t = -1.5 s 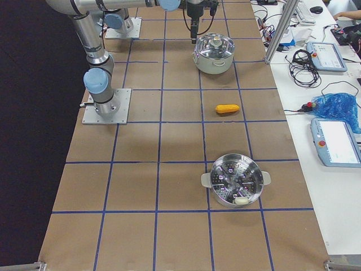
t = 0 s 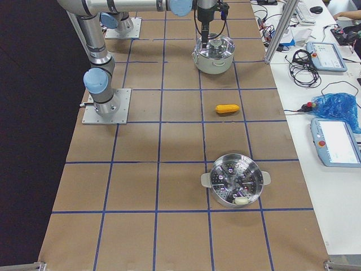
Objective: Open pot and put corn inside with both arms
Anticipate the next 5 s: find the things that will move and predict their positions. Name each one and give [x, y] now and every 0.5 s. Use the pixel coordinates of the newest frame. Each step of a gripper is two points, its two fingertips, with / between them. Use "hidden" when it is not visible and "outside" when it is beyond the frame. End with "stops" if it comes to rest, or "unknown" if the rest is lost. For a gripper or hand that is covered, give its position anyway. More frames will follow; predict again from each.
yellow corn cob: [227, 108] [227, 108] [227, 108] [227, 99] [227, 81] [227, 62] [225, 51] [220, 52] [215, 53] stops
glass pot lid: [215, 45] [215, 45] [215, 45] [215, 42] [215, 36] [214, 30] [214, 27] stops
left gripper: [204, 48]/[204, 43] [226, 84]/[225, 79] [229, 103]/[229, 97] [231, 103]/[230, 98] [230, 85]/[229, 80] [229, 66]/[228, 61] [226, 55]/[225, 51] [221, 56]/[221, 52] [216, 57]/[216, 53] [213, 55]/[213, 50] [210, 46]/[210, 41]
right gripper: outside [217, 38]/[216, 33] [218, 40]/[216, 35] [218, 38]/[215, 34] [217, 32]/[215, 29] [216, 27]/[214, 23] [215, 23]/[214, 20] [215, 23]/[214, 20] [215, 23]/[214, 20] [215, 23]/[214, 20] outside

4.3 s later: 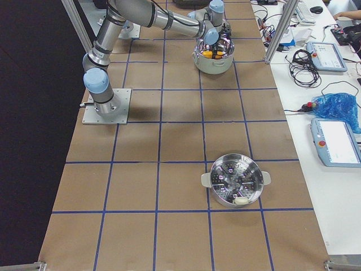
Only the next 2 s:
left gripper: [214, 58]/[214, 53] [211, 49]/[211, 44] [208, 40]/[208, 36] [199, 41]/[199, 37] [200, 40]/[200, 36]

